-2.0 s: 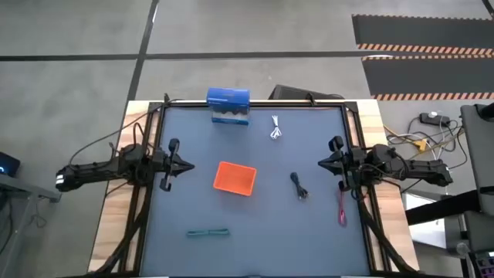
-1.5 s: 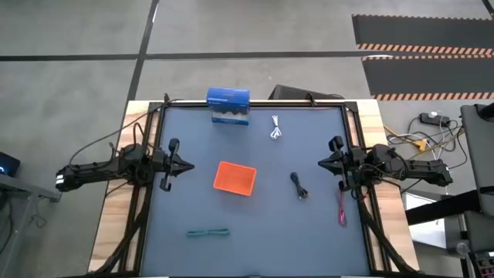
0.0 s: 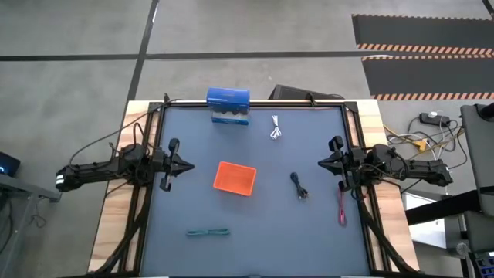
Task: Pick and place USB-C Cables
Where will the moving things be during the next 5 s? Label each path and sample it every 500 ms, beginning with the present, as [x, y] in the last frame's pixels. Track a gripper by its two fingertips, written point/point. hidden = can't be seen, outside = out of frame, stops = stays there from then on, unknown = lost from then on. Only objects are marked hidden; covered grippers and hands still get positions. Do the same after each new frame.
black coiled cable: [299, 186] [299, 186] [299, 186] [299, 186] [299, 186] [299, 186] [299, 186] [299, 186] [299, 186] [299, 186] [287, 183]
robot's left gripper: [194, 168]/[194, 168] [193, 165]/[193, 165] [180, 156]/[180, 156] [179, 150]/[179, 150] [179, 131]/[179, 131] stops
robot's right gripper: [315, 165]/[315, 165] [315, 165]/[315, 165] [315, 165]/[315, 165] [316, 149]/[316, 149] [305, 136]/[305, 136] [286, 130]/[286, 130] [300, 165]/[300, 165] [301, 183]/[303, 182] [292, 188]/[300, 183] [294, 188]/[297, 185] [294, 185]/[295, 184]

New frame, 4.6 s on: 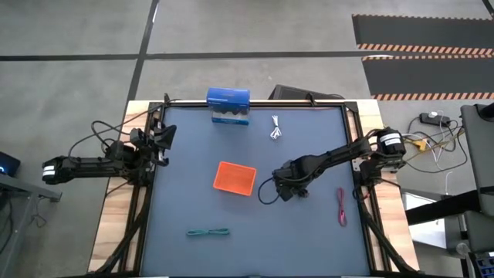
black coiled cable: [299, 186] [284, 182] [269, 178] [254, 174] [250, 165] [242, 163] hidden [236, 179] stops
robot's right gripper: [294, 187]/[296, 186] [293, 182]/[294, 181] [269, 177]/[271, 176] [249, 173]/[250, 172] [246, 165]/[247, 164] [236, 165]/[237, 163] [235, 173]/[236, 171] [231, 180]/[232, 178] [236, 180]/[236, 179] [235, 180]/[235, 178] [234, 178]/[235, 175]

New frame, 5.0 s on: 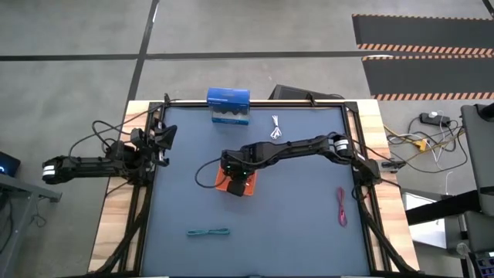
robot's left gripper: [179, 128]/[179, 128] [179, 128]/[179, 128] [183, 136]/[183, 136] [186, 141]/[186, 141] [202, 151]/[202, 151] [220, 199]/[220, 199] [212, 228]/[212, 228] [210, 238]/[210, 238] [210, 233]/[210, 233] [211, 229]/[210, 237] [213, 227]/[212, 237]
robot's right gripper: [234, 178]/[235, 175] [232, 178]/[234, 173] [241, 199]/[241, 196] [251, 199]/[251, 197] [267, 190]/[266, 188] [277, 184]/[276, 182] stops

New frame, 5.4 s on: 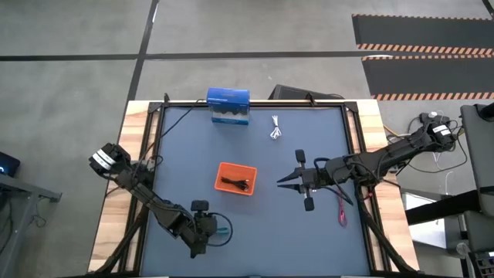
teal coiled cable: [208, 232] [207, 232] [206, 230] [213, 221] [228, 209] [230, 200] [235, 188] [238, 183] [233, 179] stops
robot's left gripper: [212, 228]/[212, 236] [210, 233]/[210, 235] [210, 235]/[210, 236] [216, 222]/[216, 223] [231, 207]/[231, 208] [236, 201]/[235, 201] [243, 187]/[242, 189] [245, 182]/[243, 185] [241, 181]/[240, 183] [240, 176]/[239, 179] [238, 177]/[237, 179]

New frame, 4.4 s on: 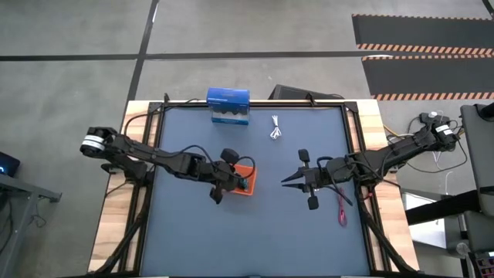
robot's left gripper: [241, 176]/[240, 179] [238, 177]/[237, 179] [238, 176]/[237, 179] [238, 176]/[237, 179] [238, 176]/[237, 179] [238, 176]/[237, 179] [238, 173]/[236, 179] [243, 175]/[241, 183] stops

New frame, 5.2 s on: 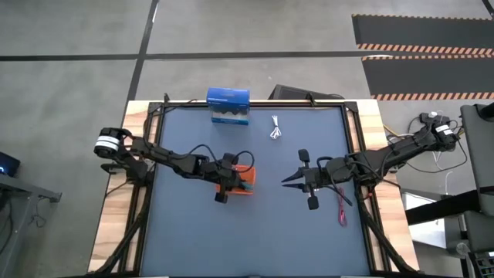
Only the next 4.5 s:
robot's left gripper: [243, 181]/[242, 184] [243, 180]/[243, 181] [236, 175]/[236, 175] [239, 178]/[239, 178] [237, 178]/[237, 178] [236, 179]/[236, 179] [236, 178]/[236, 179] [237, 175]/[236, 179] [228, 173]/[227, 176] [224, 175]/[224, 175]

